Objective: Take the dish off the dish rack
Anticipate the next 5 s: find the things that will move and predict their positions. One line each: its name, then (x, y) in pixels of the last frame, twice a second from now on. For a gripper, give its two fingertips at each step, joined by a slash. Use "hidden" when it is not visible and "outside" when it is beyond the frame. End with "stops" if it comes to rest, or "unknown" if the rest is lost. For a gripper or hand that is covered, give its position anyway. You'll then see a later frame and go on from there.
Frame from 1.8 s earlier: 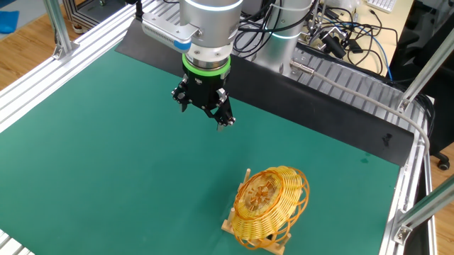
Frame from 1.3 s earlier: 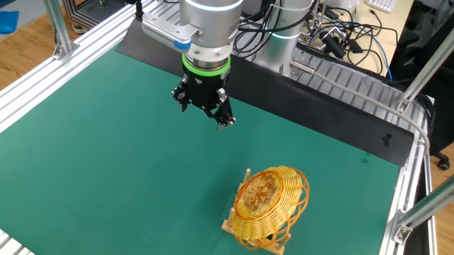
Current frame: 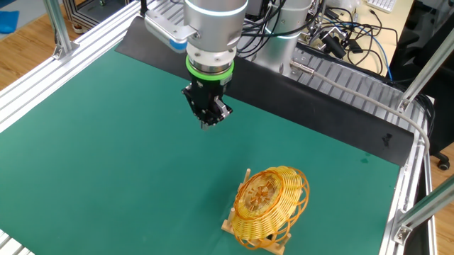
black two-finger gripper: (201, 127)/(205, 129) (205, 130)/(208, 131) (215, 133)/(218, 135) (234, 134)/(238, 136) (249, 138)/(253, 140) (255, 140)/(258, 142) (255, 139)/(258, 141) (255, 139)/(258, 141) (255, 139)/(259, 142) (259, 139)/(269, 146) (268, 139)/(288, 154)

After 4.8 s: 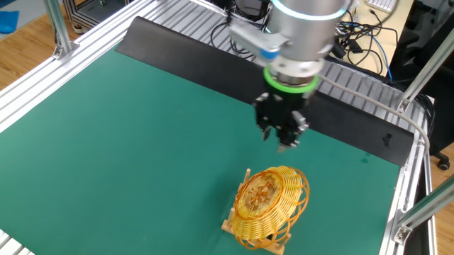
black two-finger gripper: (265, 140)/(280, 151) (277, 142)/(299, 162) (291, 147)/(318, 175) (297, 157)/(324, 189) (296, 163)/(323, 195) (295, 168)/(322, 200) (294, 171)/(321, 202) stops

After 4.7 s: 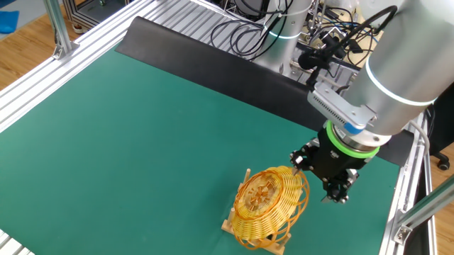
yellow wicker basket dish: (271, 207) (271, 207) (271, 207) (271, 207) (271, 207) (270, 207) (265, 205) (256, 202) (245, 199) (242, 197) (250, 201)
wooden dish rack: (262, 215) (262, 215) (262, 215) (262, 215) (262, 215) (262, 215) (262, 215) (260, 215) (256, 215) (255, 215) (269, 223)
black two-finger gripper: (294, 174)/(323, 201) (292, 175)/(321, 203) (286, 180)/(318, 211) (279, 185)/(315, 220) (273, 186)/(310, 221) (264, 186)/(301, 219) (254, 183)/(290, 215) (241, 181)/(277, 211) (232, 180)/(263, 204) (233, 180)/(257, 198) (239, 183)/(253, 194)

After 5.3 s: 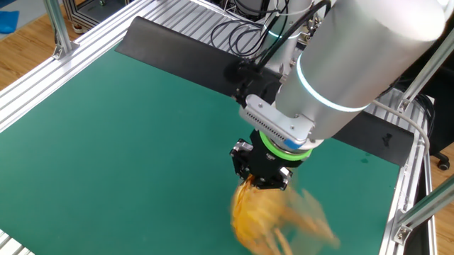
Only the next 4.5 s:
yellow wicker basket dish: (262, 208) (263, 201) (265, 193) (262, 193) (258, 193) (254, 192) (247, 193) (231, 203) (198, 207) (198, 207)
wooden dish rack: (290, 235) (292, 238) (295, 242) (297, 245) (298, 248) (300, 251) stops
black two-finger gripper: (245, 186)/(251, 190) (245, 180)/(251, 184) (245, 174)/(251, 178) (243, 173)/(248, 177) (238, 172)/(244, 176) (233, 171)/(239, 176) (228, 171)/(234, 175) (218, 171)/(226, 176) (206, 169)/(230, 183) (214, 172)/(227, 180)

